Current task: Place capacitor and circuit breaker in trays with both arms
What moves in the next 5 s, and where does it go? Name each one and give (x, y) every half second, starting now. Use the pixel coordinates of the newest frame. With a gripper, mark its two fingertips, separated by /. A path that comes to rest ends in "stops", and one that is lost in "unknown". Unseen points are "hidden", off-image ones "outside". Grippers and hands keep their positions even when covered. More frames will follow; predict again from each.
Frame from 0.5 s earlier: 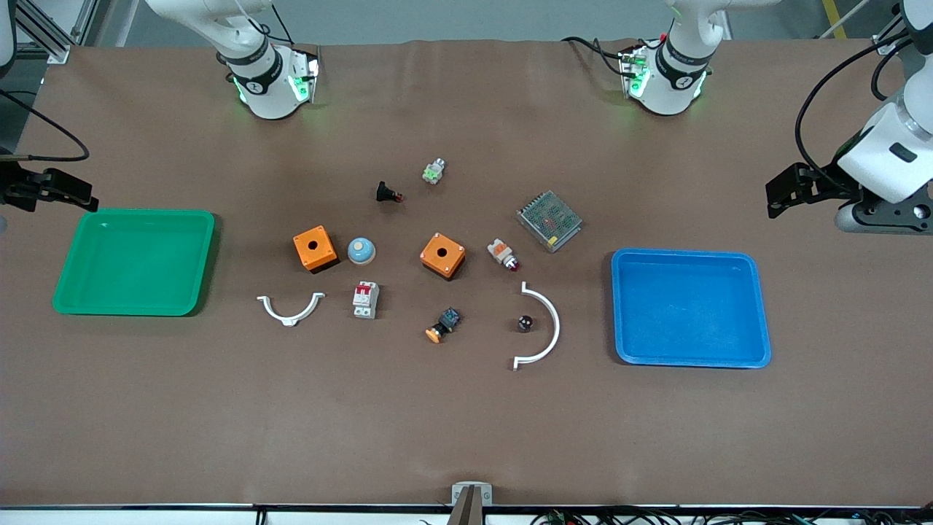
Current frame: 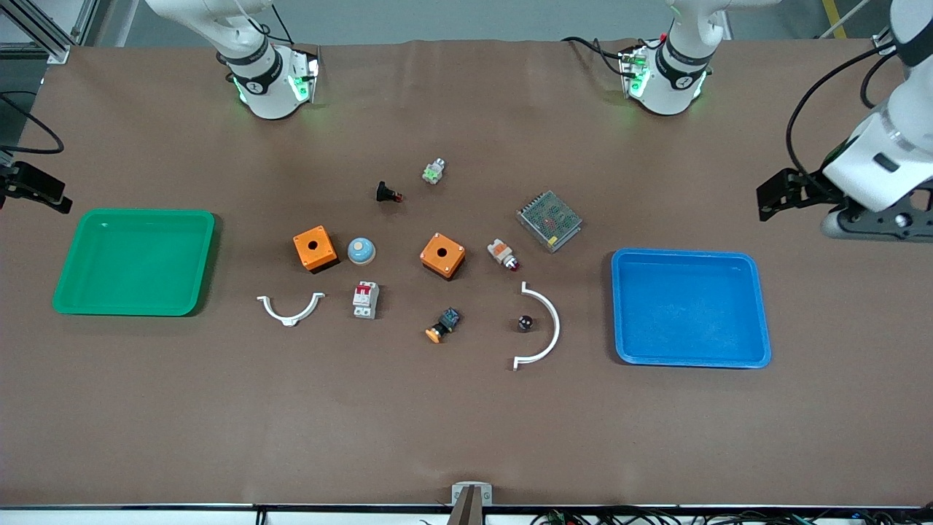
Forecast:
small black capacitor: (525, 322) (525, 322) (525, 322) hidden hidden hidden (650, 328) (669, 312) stops
white and red circuit breaker: (366, 300) (366, 300) (366, 300) (366, 300) (366, 300) (366, 300) (366, 300) (366, 300) (277, 287) (172, 273) (100, 261)
robot's left gripper: (762, 217)/(826, 220) (645, 296)/(696, 301) (527, 321)/(566, 317) (515, 325)/(541, 322) (517, 325)/(532, 323) (548, 343)/(562, 340) (658, 335)/(674, 333) (671, 317)/(685, 315) (672, 322)/(696, 318) (739, 310)/(792, 303) (779, 240)/(844, 237)
robot's right gripper: (6, 204)/(68, 208) (20, 204)/(79, 211) (26, 204)/(84, 212) (164, 236)/(216, 238) (279, 285)/(321, 288) (336, 295)/(375, 298) (342, 306)/(373, 309) (358, 304)/(374, 305) (327, 296)/(344, 298) (156, 284)/(176, 285) (85, 268)/(103, 267)

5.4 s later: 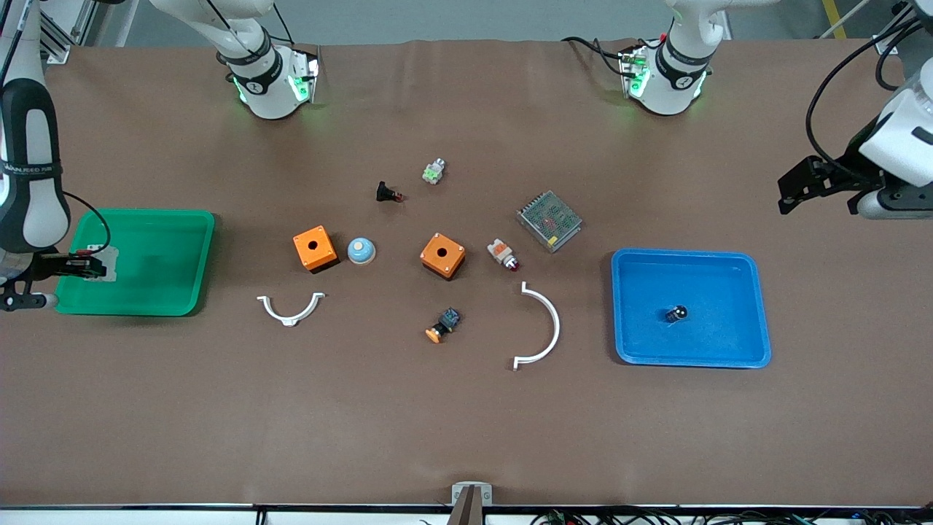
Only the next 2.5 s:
white and red circuit breaker: (99, 262) (113, 262) (126, 263) stops
robot's left gripper: (783, 211)/(847, 210) (771, 190)/(834, 191) (764, 187)/(826, 188) (767, 188)/(829, 189) (768, 188)/(830, 189) (776, 188)/(838, 189)
robot's right gripper: (85, 272)/(103, 272) (101, 271)/(118, 271) (113, 269)/(129, 269) (105, 269)/(136, 269) (96, 248)/(135, 250) (80, 208)/(126, 212)

